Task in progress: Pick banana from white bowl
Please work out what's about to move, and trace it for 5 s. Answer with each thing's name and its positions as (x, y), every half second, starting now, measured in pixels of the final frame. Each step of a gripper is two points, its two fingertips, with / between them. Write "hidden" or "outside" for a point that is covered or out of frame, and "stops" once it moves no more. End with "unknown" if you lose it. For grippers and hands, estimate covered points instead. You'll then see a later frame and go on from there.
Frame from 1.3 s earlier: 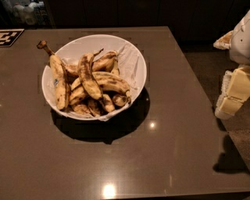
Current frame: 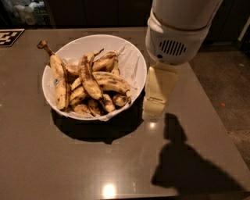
robot gripper: (150, 119)/(161, 47) (124, 109)/(134, 44) (98, 100)/(108, 40) (91, 94)/(112, 39) (86, 90)/(116, 39) (81, 92)/(117, 44) (77, 93)/(116, 49) (75, 89)/(119, 47) (71, 88)/(118, 50) (65, 90)/(113, 50) (64, 90)/(110, 51)

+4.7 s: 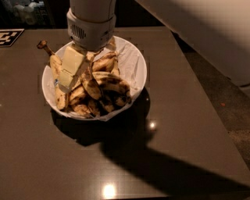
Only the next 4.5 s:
spotted ripe banana: (89, 76) (89, 76) (89, 76) (89, 76) (89, 76) (89, 76) (94, 72) (103, 65) (118, 59) (129, 59)
robot gripper: (64, 91)/(111, 50) (64, 89)/(110, 52) (69, 89)/(107, 59) (69, 90)/(104, 62) (70, 91)/(101, 66) (80, 89)/(99, 72) (86, 83)/(100, 69) (96, 75)/(107, 63) (110, 68)/(119, 57) (121, 70)/(129, 58)

